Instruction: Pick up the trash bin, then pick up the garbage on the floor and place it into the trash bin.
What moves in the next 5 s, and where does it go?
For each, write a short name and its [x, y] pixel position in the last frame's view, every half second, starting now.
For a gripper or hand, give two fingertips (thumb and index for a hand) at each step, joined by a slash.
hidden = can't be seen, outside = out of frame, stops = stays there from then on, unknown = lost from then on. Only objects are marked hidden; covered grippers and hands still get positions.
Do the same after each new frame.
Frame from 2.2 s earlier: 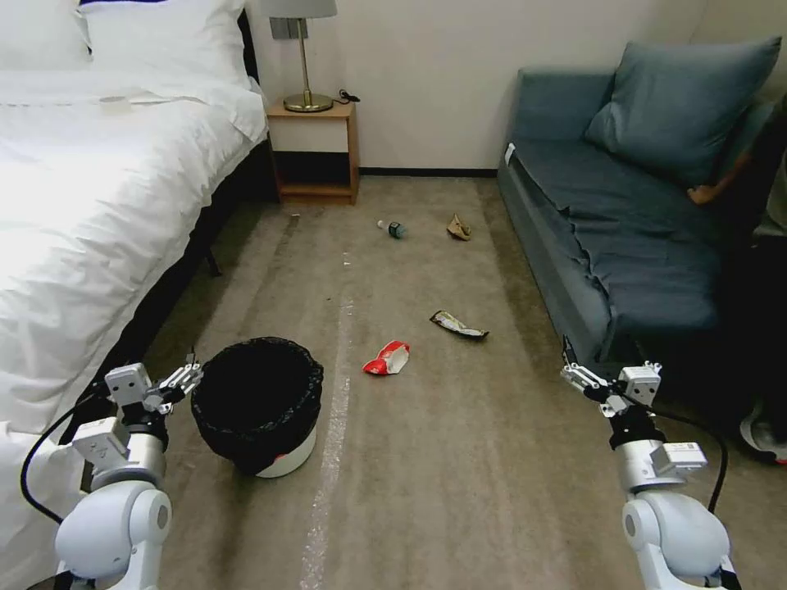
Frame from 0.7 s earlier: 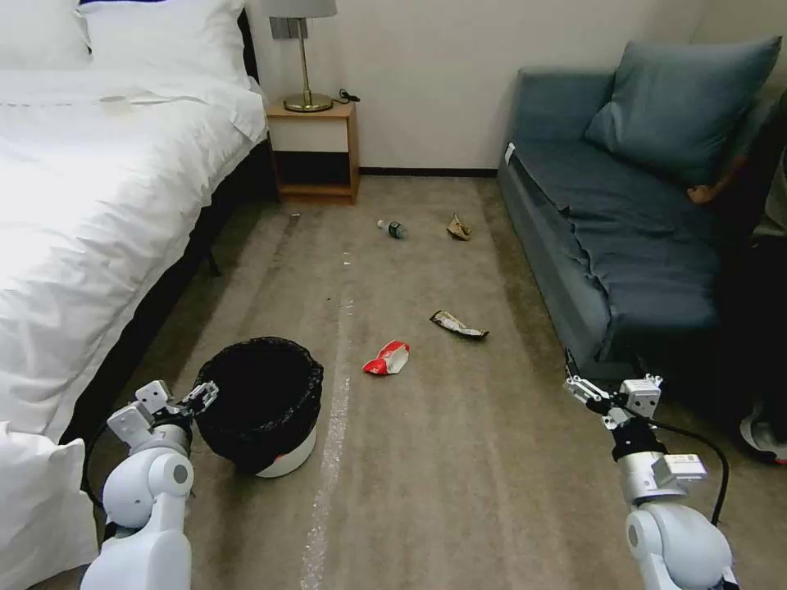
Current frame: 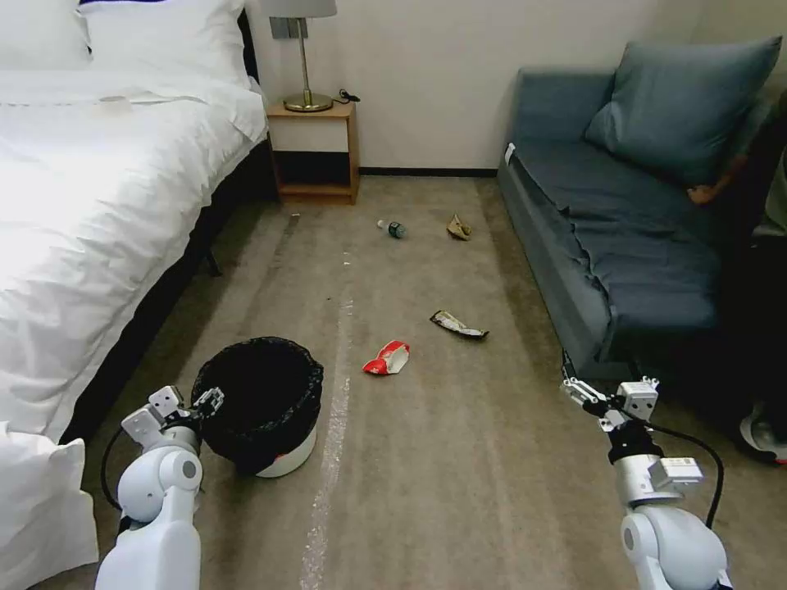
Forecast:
trash bin with black liner: [258, 407] [258, 407] [261, 406] [256, 404] [253, 401] [245, 386] [245, 375] [245, 364] [248, 359] stops
robot's left gripper: [184, 409]/[217, 387] [200, 406]/[217, 395] [210, 404]/[212, 403] [204, 409]/[207, 408] [196, 400]/[198, 399] [180, 386]/[183, 384] [170, 371]/[173, 369] [169, 355]/[173, 354] [171, 352]/[174, 351] stops
robot's right gripper: [625, 352]/[565, 353] [625, 353]/[565, 354] [621, 354]/[563, 354] [619, 355]/[560, 356] [616, 352]/[558, 353] [612, 354]/[554, 355] [610, 351]/[551, 352] [607, 353]/[548, 351] [603, 347]/[545, 347] [600, 346]/[542, 348] [609, 340]/[550, 341]

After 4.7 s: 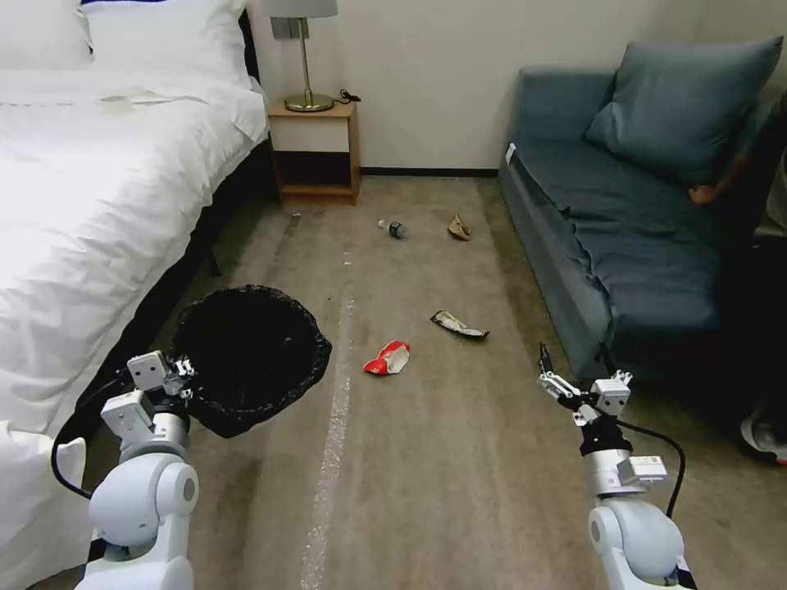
crushed red and white paper cup: [389, 359] [389, 362] [389, 365] [389, 373] [389, 389] [388, 412] [387, 438] [387, 462] [390, 481] stops
yellow and black snack wrapper: [459, 326] [460, 328] [461, 330] [462, 337] [464, 351] [468, 370] [471, 390] [476, 411] [481, 425] stops
human hand: [689, 191]/[696, 203] [691, 192]/[698, 204] [693, 193]/[701, 206] [698, 197]/[706, 210] [708, 205]/[715, 218] [722, 215]/[729, 229] [737, 226]/[745, 241] [750, 237]/[760, 252] [766, 246]/[776, 261] stops
robot's right gripper: [601, 345]/[543, 346] [611, 337]/[552, 337] [607, 339]/[549, 339] [602, 341]/[545, 342] [601, 341]/[544, 343] [600, 343]/[543, 345] [601, 342]/[544, 344] [599, 342]/[542, 345] [599, 337]/[540, 344] [596, 339]/[536, 347] [583, 340]/[526, 349]

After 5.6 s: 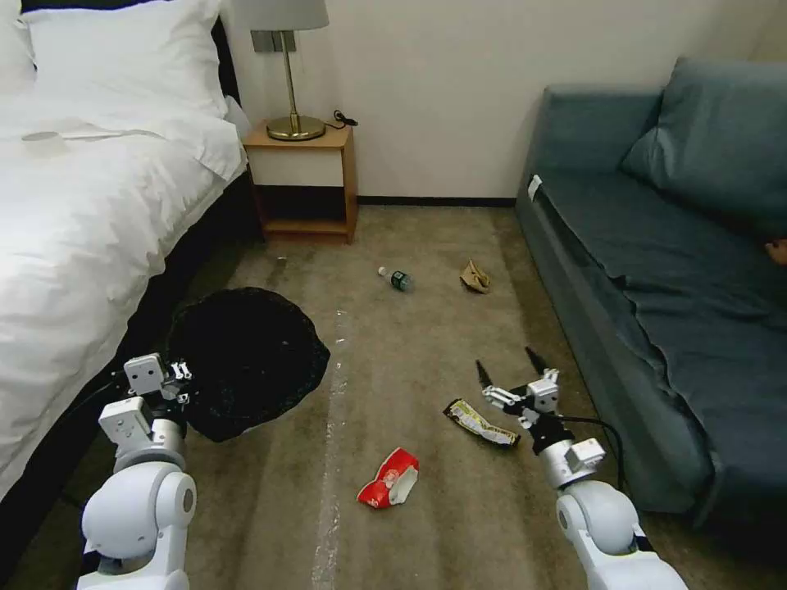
trash bin with black liner: [250, 363] [261, 364] [275, 360] [280, 358] [282, 357] stops
crushed red and white paper cup: [390, 481] [390, 481] [390, 481] [390, 481] [390, 481] [390, 481] [390, 481] [388, 480] [383, 477] [387, 469] [390, 462]
robot's left gripper: [172, 352]/[176, 351] [187, 352]/[190, 351] [212, 344]/[215, 344] [215, 347]/[218, 346] [218, 347]/[221, 346] [214, 342]/[217, 341] stops
robot's right gripper: [523, 351]/[476, 365] [502, 382]/[464, 409] [487, 414]/[455, 443] [453, 435]/[424, 465] [429, 451]/[406, 487] [423, 446]/[411, 490] [418, 446]/[409, 490] [415, 447]/[405, 490] [397, 446]/[387, 489] [395, 456]/[389, 480] [399, 465]/[399, 465]

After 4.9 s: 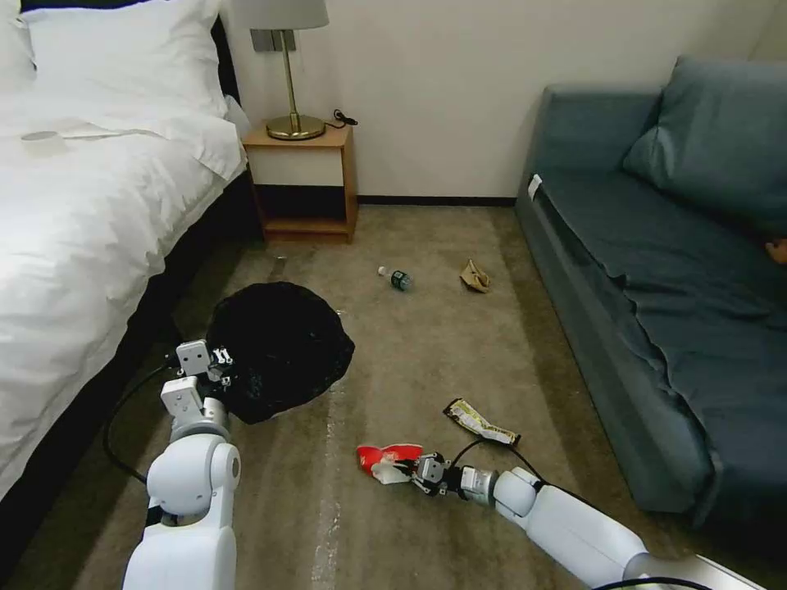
trash bin with black liner: [280, 352] [280, 353] [280, 353] [281, 355] [283, 359] [288, 364] [291, 360] [295, 358] [299, 355] [303, 352] [306, 353]
crushed red and white paper cup: [390, 462] [391, 461] [401, 447] [433, 428] [457, 412] [453, 387] [440, 363] [416, 348] [389, 340] [364, 330] [331, 327]
robot's left gripper: [213, 340]/[216, 339] [213, 341]/[216, 341] [214, 342]/[217, 341] [214, 341]/[217, 341] [218, 346]/[221, 346] [224, 354]/[227, 353] [225, 353]/[228, 352] [234, 340]/[236, 340] [236, 341]/[239, 340] [244, 337]/[246, 337] [246, 337]/[249, 337]
robot's right gripper: [398, 463]/[396, 468] [397, 463]/[397, 464] [406, 451]/[406, 451] [438, 434]/[438, 434] [467, 416]/[467, 417] [461, 397]/[461, 397] [451, 378]/[451, 378] [433, 359]/[433, 359] [396, 351]/[396, 351] [378, 344]/[378, 345] [345, 341]/[344, 341]

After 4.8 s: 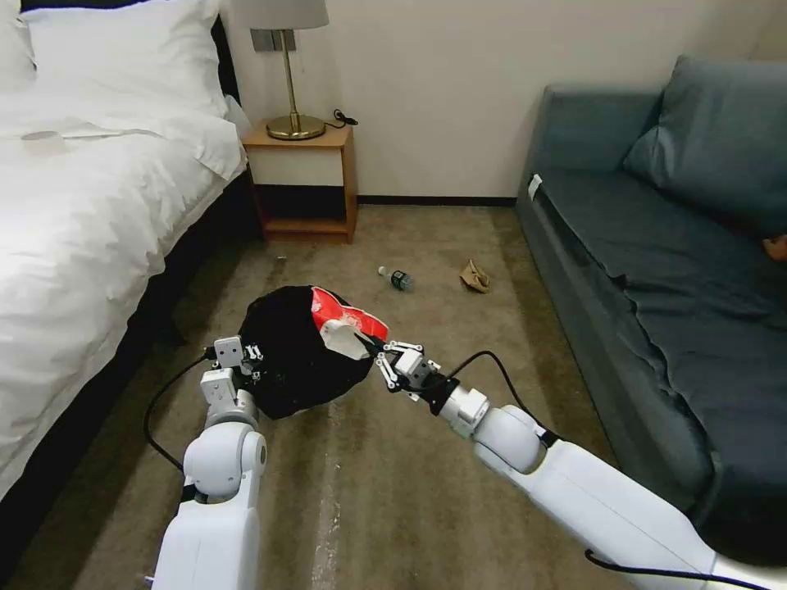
crushed red and white paper cup: [347, 323] [307, 331] [281, 342] [294, 373] [301, 372] [300, 371] [300, 369] [301, 367] [300, 365] [295, 364] [293, 362]
robot's left gripper: [245, 337]/[248, 336] [245, 341]/[247, 340] [240, 343]/[243, 342] [237, 341]/[240, 341] [238, 344]/[241, 343] [237, 341]/[239, 340] [236, 341]/[239, 340] [237, 338]/[240, 338] [237, 336]/[240, 336] [231, 333]/[234, 333] [229, 334]/[231, 333]
robot's right gripper: [356, 336]/[356, 337] [319, 341]/[319, 341] [291, 345]/[291, 345] [299, 333]/[281, 356] [308, 326]/[274, 368] [332, 315]/[298, 356] [394, 289]/[360, 324] [449, 297]/[416, 327] [482, 325]/[453, 353] [494, 365]/[471, 397] [504, 392]/[485, 426]

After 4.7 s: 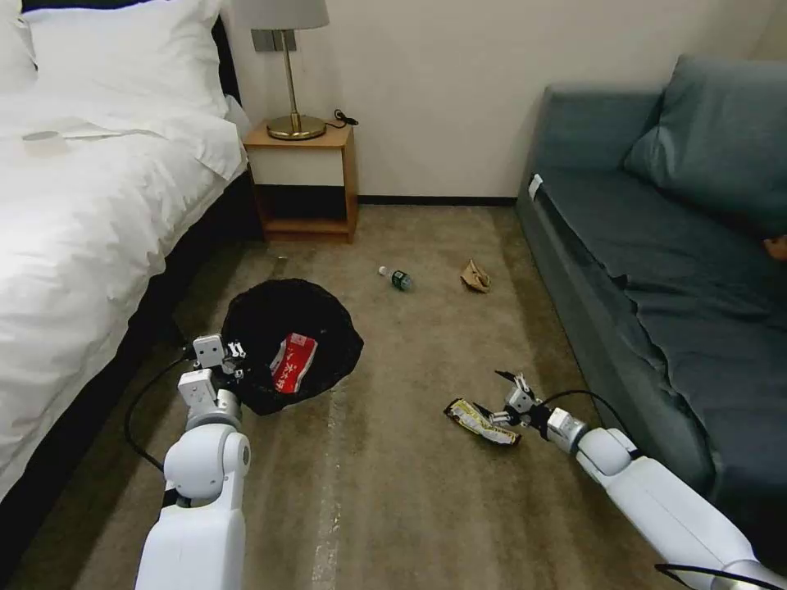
yellow and black snack wrapper: [481, 425] [481, 425] [481, 425] [481, 425] [481, 425] [481, 425] [481, 425] [481, 425] [482, 421] [484, 417] [472, 401]
robot's right gripper: [499, 374]/[476, 406] [505, 398]/[486, 432] [505, 408]/[490, 444] [501, 409]/[486, 443] [494, 416]/[478, 451] [487, 414]/[469, 446] [493, 414]/[472, 444] [492, 415]/[474, 438] [489, 422]/[484, 429] [488, 424]/[488, 424] [478, 409]/[478, 410]

